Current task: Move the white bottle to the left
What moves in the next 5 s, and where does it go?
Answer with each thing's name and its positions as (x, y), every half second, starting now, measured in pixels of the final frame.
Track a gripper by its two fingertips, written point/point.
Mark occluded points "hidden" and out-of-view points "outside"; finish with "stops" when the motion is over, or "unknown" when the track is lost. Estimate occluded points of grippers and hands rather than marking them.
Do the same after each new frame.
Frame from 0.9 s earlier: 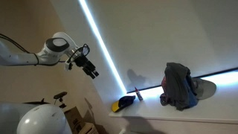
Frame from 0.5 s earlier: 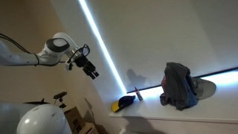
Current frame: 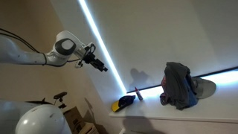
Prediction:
gripper: (107, 70)/(103, 71) (120, 81)/(115, 81) (123, 75)/(117, 74) (127, 79)/(121, 78) (127, 82)/(121, 81) (135, 85)/(129, 83) (137, 87)/(131, 86) (141, 91)/(136, 90) (141, 92)/(135, 90) (141, 91)/(135, 89) (142, 94)/(137, 92)

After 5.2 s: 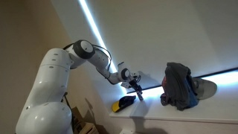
small white bottle with red cap: (139, 95) (140, 94) (141, 92) (135, 83) (130, 74) (123, 76) (118, 86) (118, 89) stops
gripper: (142, 93)/(137, 92) (141, 93)/(138, 92) (143, 90)/(140, 89) (139, 75)/(137, 75) (133, 64)/(131, 64) (123, 74)/(121, 74) (119, 84)/(117, 84) (120, 87)/(117, 87) stops

